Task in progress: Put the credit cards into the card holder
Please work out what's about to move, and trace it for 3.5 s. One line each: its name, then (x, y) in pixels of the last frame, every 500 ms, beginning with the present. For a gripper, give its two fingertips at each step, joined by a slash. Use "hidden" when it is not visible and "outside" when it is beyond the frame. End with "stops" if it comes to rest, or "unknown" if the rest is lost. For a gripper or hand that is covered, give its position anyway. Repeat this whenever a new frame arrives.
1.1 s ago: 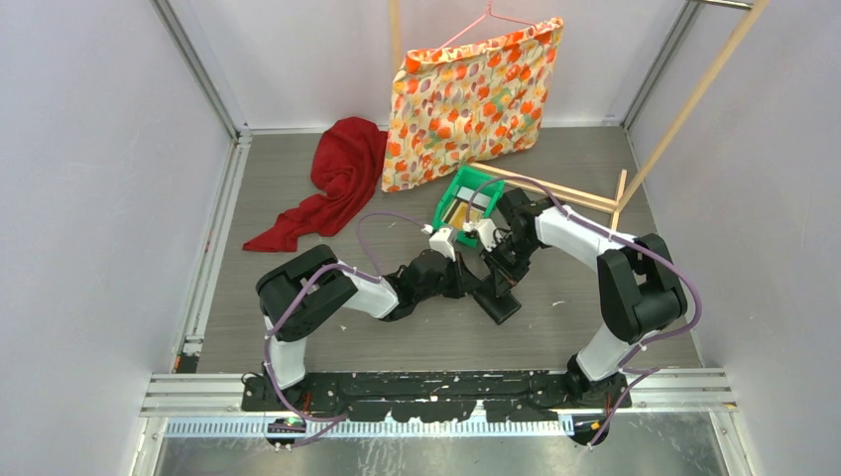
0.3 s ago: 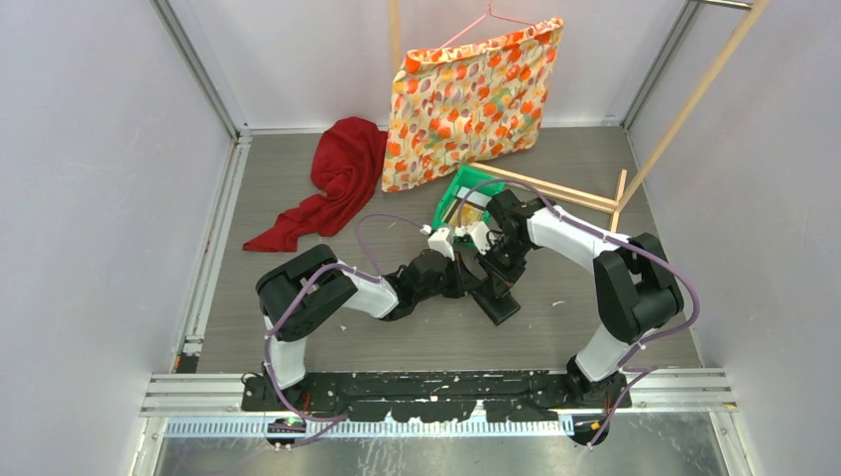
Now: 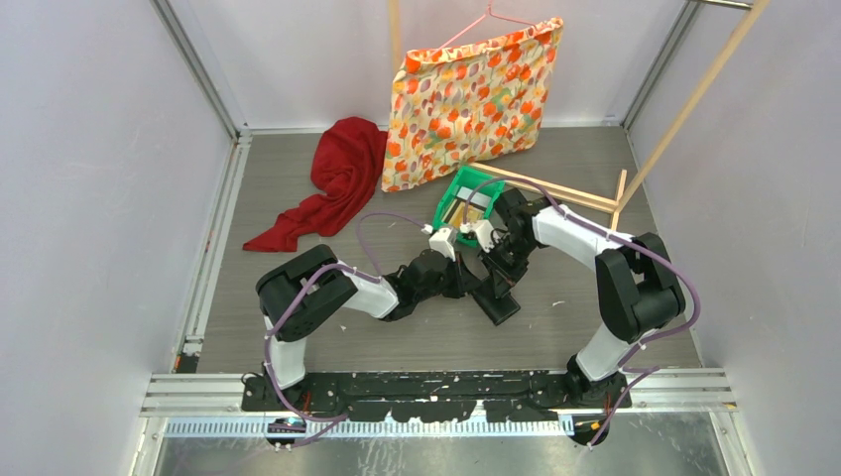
robot's left gripper: (479, 281)/(480, 282) (479, 281)/(480, 282) (479, 281)/(480, 281) (477, 282)/(478, 282) (475, 283)/(476, 283) (472, 282)/(475, 283) (442, 248)/(467, 264) (336, 223)/(376, 242)
robot's right gripper: (497, 295)/(497, 295) (497, 295)/(497, 295) (495, 298)/(495, 298) (495, 300)/(495, 300) (493, 302)/(493, 302) (492, 300)/(506, 278) (545, 242)/(582, 228) (569, 204)/(615, 199)

